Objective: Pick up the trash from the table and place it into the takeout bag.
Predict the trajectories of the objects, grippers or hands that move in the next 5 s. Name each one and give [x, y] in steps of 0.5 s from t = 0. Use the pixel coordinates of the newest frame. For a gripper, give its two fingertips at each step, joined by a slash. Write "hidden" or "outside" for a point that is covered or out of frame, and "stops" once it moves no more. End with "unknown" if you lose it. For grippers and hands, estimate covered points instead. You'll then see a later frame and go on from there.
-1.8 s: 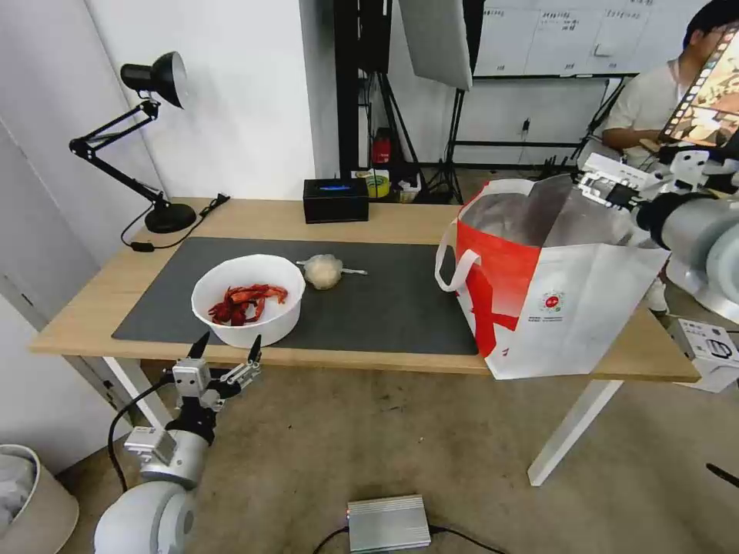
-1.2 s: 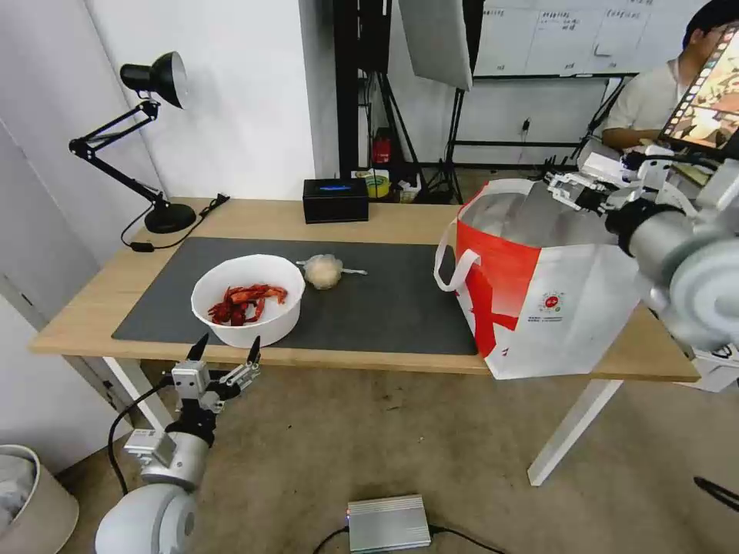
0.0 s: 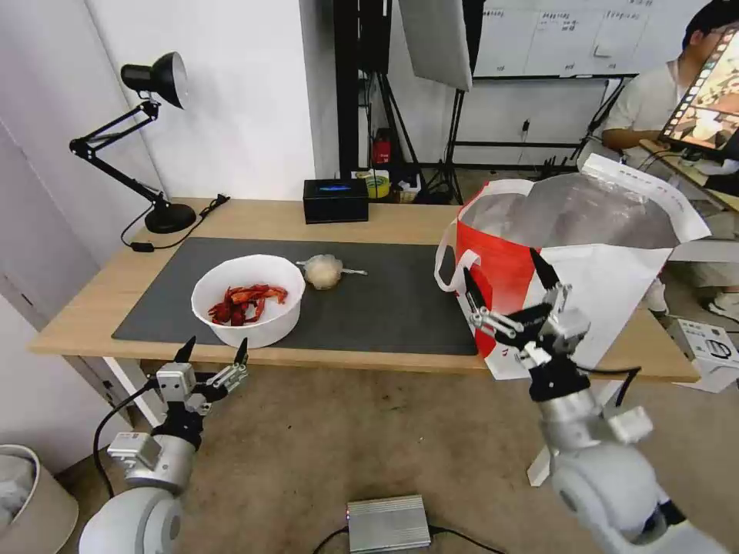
robot's left gripper: [192, 340]/[246, 340] [202, 344]/[255, 345] [207, 343]/[259, 346] [208, 345]/[260, 347] [205, 342]/[257, 344] [197, 343]/[250, 344] [193, 345]/[246, 344] [184, 348]/[238, 346] [170, 351]/[224, 347] stops
robot's right gripper: [530, 252]/[466, 272] [529, 312]/[465, 323] [527, 357]/[467, 357] [504, 363]/[450, 365] [494, 367]/[440, 370] [473, 346]/[421, 351] [438, 307]/[391, 314] [414, 280]/[370, 288] [384, 243]/[342, 253] [364, 227]/[324, 239] [345, 234]/[308, 248]

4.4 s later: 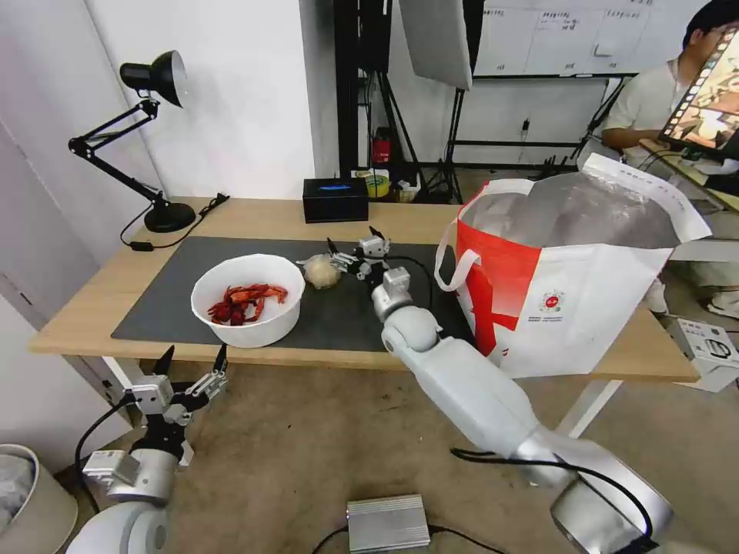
small plastic bag with beige food: [323, 271] [323, 271] [322, 271] [320, 271] [321, 270] [323, 267] [343, 260] [349, 249] [378, 267] [405, 287] [454, 272]
robot's left gripper: [171, 350]/[225, 346] [168, 351]/[222, 346] [164, 351]/[218, 346] [159, 353]/[213, 347] [157, 354]/[211, 348] [158, 354]/[212, 348] stops
robot's right gripper: [369, 228]/[328, 239] [346, 229]/[308, 243] [341, 245]/[304, 258] [341, 256]/[306, 270] [339, 264]/[311, 275] [331, 266]/[321, 270] [346, 260]/[344, 261] [349, 246]/[346, 247] [373, 275]/[370, 277] [405, 294]/[402, 295] [437, 285]/[435, 286]

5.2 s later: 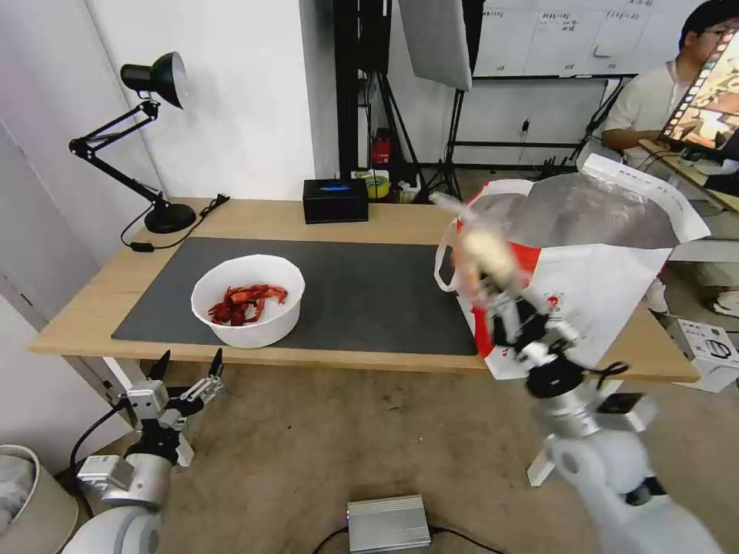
small plastic bag with beige food: [483, 253] [596, 177] [606, 174] [617, 171] [593, 193] hidden hidden hidden hidden hidden hidden
robot's left gripper: [168, 354]/[222, 351] [179, 354]/[232, 352] [182, 356]/[234, 353] [183, 358]/[234, 355] [188, 354]/[239, 350] [184, 352]/[235, 348] [181, 351]/[232, 348] [179, 351]/[231, 347] [189, 348]/[241, 346] [188, 354]/[239, 352] [186, 357]/[238, 355]
robot's right gripper: [489, 250]/[486, 252] [590, 171]/[587, 172] [626, 130]/[622, 129] [621, 162]/[619, 161] [608, 193]/[593, 190] [623, 200]/[577, 187] [629, 134]/[573, 127] [555, 167]/[494, 182] [521, 258]/[460, 281] [532, 311]/[470, 326] [533, 353]/[474, 361]

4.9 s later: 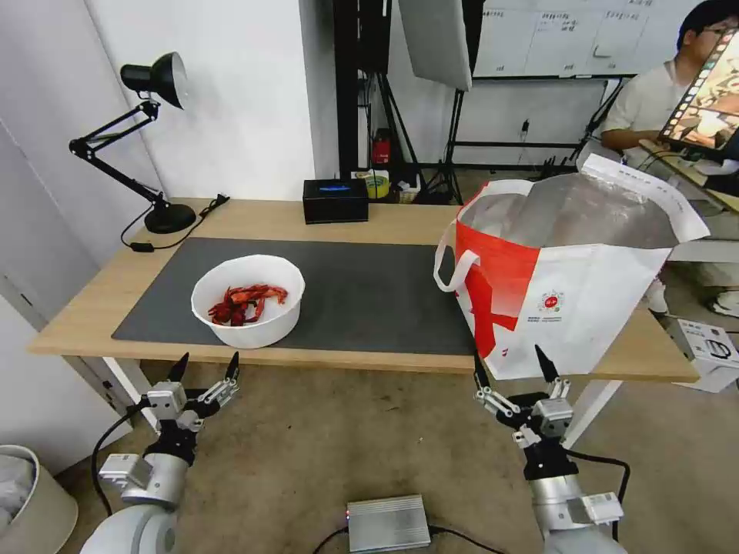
robot's left gripper: [186, 357]/[238, 354] [187, 357]/[239, 354] [189, 356]/[241, 354] [189, 362]/[241, 360] [187, 356]/[240, 357] [166, 314]/[221, 320] [154, 276]/[208, 281] [187, 264]/[232, 267] [195, 265]/[238, 266] [191, 274]/[232, 273] [197, 283]/[230, 283]
robot's right gripper: [535, 349]/[476, 356] [523, 358]/[464, 367] [519, 369]/[461, 377] stops

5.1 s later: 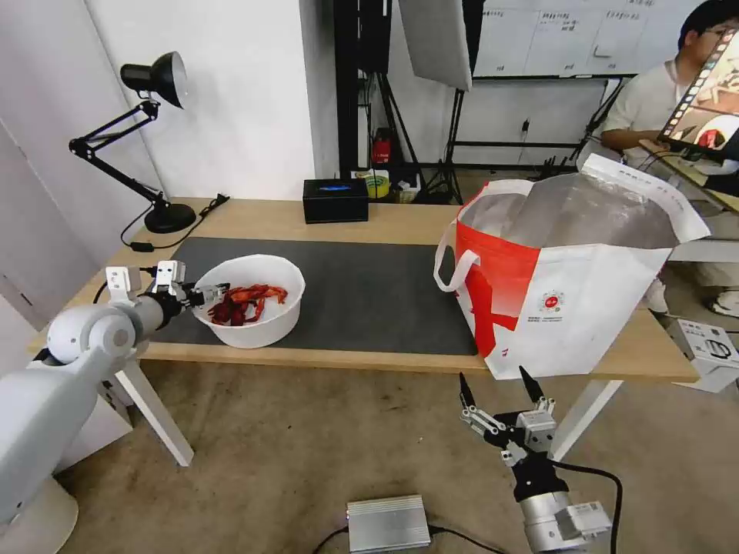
white bowl of crayfish shells: [248, 300] [256, 305] [263, 309] [286, 310] [340, 315] [400, 313] [467, 310] [530, 311] [596, 290] [639, 237] [682, 206]
robot's left gripper: [201, 285]/[229, 285] [220, 288]/[226, 288] [226, 286]/[226, 286] [245, 277]/[245, 277] [307, 269]/[307, 269] [359, 264]/[359, 264] [416, 243]/[416, 243] [477, 242]/[477, 242] [513, 232]/[513, 232] [557, 189]/[557, 189] [628, 145]/[629, 145]

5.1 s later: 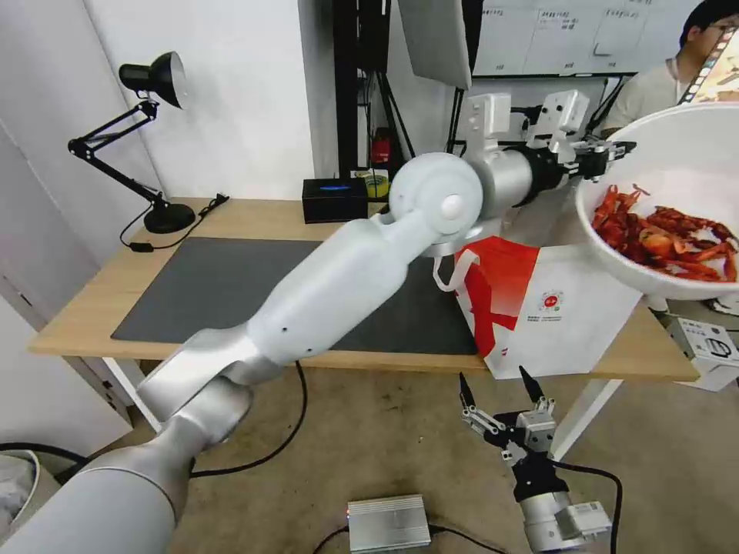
white bowl of crayfish shells: [691, 201] [672, 173] [611, 167] [583, 194] [572, 206] [537, 233] [516, 252] stops
robot's left gripper: [634, 144]/[634, 144] [599, 126]/[599, 126] [538, 134]/[538, 134] [517, 168]/[518, 168] [512, 177]/[513, 177] [504, 178]/[531, 176] [489, 182]/[546, 178] [500, 144]/[563, 146] [416, 160]/[463, 179] [327, 191]/[373, 206] [260, 226]/[309, 238]

